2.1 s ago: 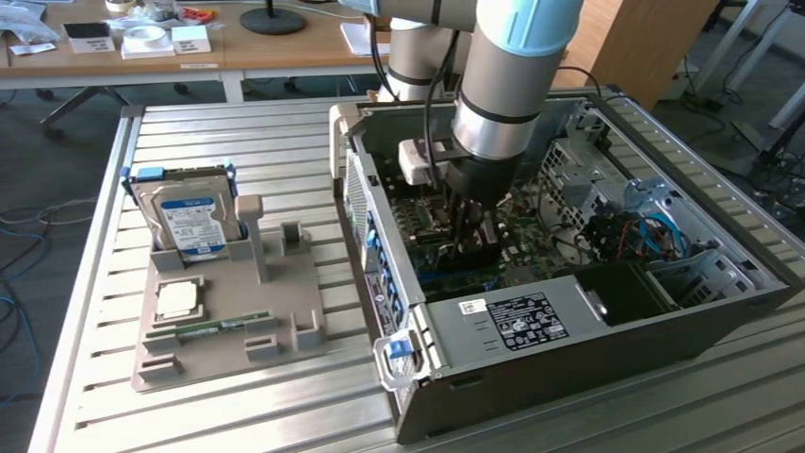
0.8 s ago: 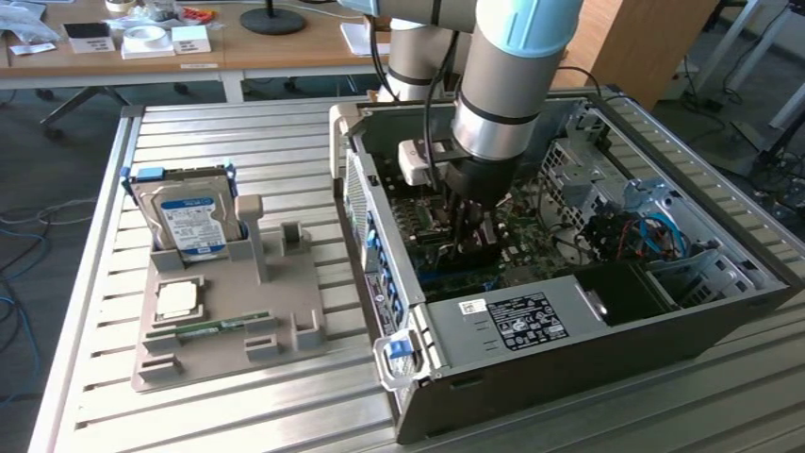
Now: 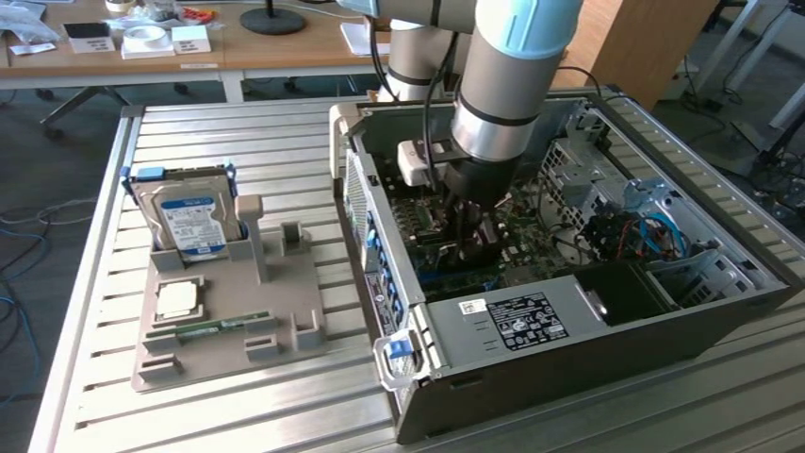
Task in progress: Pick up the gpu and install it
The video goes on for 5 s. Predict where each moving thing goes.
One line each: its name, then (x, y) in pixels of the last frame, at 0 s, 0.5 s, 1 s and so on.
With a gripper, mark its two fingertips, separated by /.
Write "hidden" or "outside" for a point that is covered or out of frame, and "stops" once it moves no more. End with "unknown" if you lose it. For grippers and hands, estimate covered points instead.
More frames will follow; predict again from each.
gripper: (451, 241)/(460, 261) (450, 236)/(462, 264) (450, 236)/(462, 264) (451, 233)/(463, 261) (452, 227)/(465, 256) (454, 222)/(467, 250) (456, 216)/(469, 245) (457, 212)/(471, 241) stops

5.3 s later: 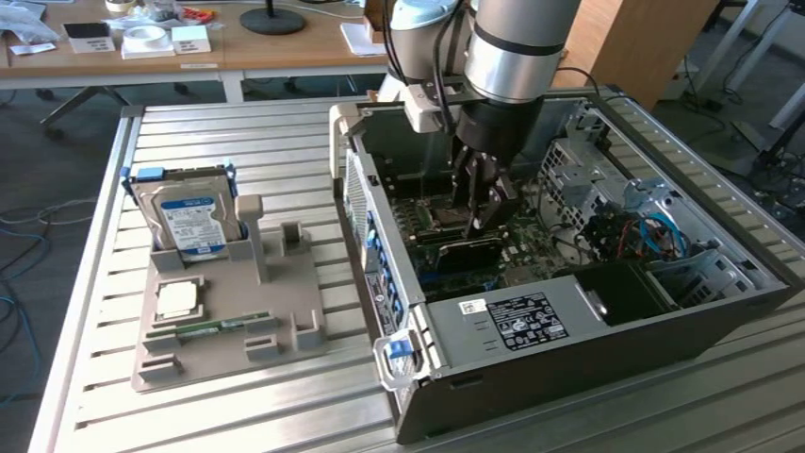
gripper: (459, 206)/(474, 235) (460, 207)/(473, 235) (462, 212)/(470, 230) (465, 220)/(467, 223) (466, 221)/(466, 222) (467, 221)/(467, 222) (469, 221)/(469, 221) (468, 220)/(469, 220) (467, 221)/(468, 221) (466, 224)/(466, 225) (465, 228)/(465, 228)

